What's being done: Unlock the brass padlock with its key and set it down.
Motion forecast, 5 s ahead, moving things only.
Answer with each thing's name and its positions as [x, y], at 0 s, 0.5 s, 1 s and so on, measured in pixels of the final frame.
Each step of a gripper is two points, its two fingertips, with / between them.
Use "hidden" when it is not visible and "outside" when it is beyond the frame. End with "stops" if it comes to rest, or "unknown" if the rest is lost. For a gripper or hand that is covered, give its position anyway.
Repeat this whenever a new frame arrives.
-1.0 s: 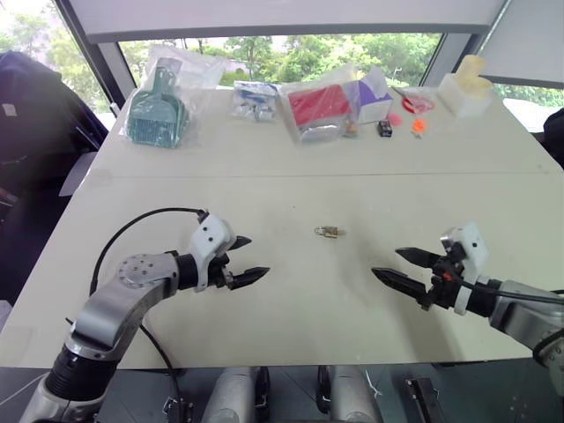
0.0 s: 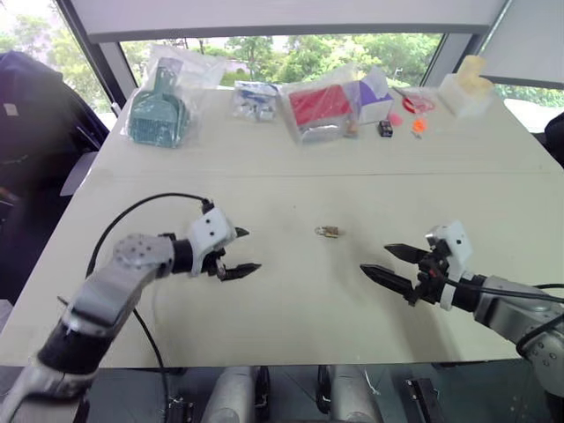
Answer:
brass padlock: [328, 232] [332, 232] [335, 233] [333, 232] [330, 231] [346, 197] [341, 195] [341, 183] [340, 171] [346, 171] [353, 174]
small key with ring: [341, 233] [345, 233] [348, 234] [345, 232] [343, 230] [363, 194] [358, 192] [359, 181] [355, 167] [363, 168] [372, 172]
left gripper: [249, 233]/[262, 265] [288, 218]/[294, 249] [335, 224]/[336, 254] [335, 225]/[335, 245] [335, 226]/[334, 235] [352, 189]/[353, 204] [347, 187]/[349, 203] [348, 175]/[348, 192] [346, 161]/[345, 177] [354, 161]/[351, 178] [360, 163]/[357, 185]
right gripper: [383, 247]/[360, 265] [384, 242]/[358, 260] [387, 243]/[357, 258] [382, 237]/[353, 248] [378, 232]/[350, 237] [362, 197]/[356, 197] [361, 186]/[359, 190] [360, 174]/[358, 179] [357, 161]/[355, 165] [359, 165]/[355, 168] [359, 173]/[353, 173]

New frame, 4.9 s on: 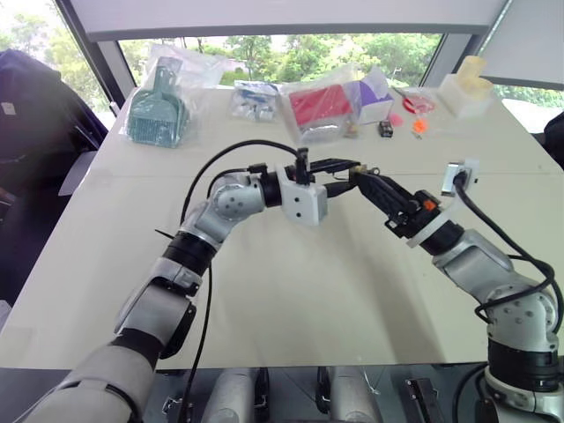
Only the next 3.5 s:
brass padlock: [353, 174] [353, 174] [353, 175] [349, 177] [341, 181] [337, 189] [347, 209] [340, 221]
small key with ring: [372, 172] [371, 173] [371, 174] [367, 177] [359, 183] [354, 193] [362, 213] [354, 223]
left gripper: [361, 163]/[358, 182] [355, 162]/[353, 195] [339, 164]/[341, 206] [333, 149]/[342, 189] [332, 142]/[336, 185] [316, 148]/[321, 188] [272, 173]/[288, 202] [265, 197]/[282, 221]
right gripper: [360, 173]/[353, 173] [356, 174]/[351, 175] [353, 175]/[349, 177] [350, 177]/[346, 179] [341, 183]/[338, 185] [338, 193]/[334, 194] [347, 211]/[343, 213] [343, 221]/[339, 225]

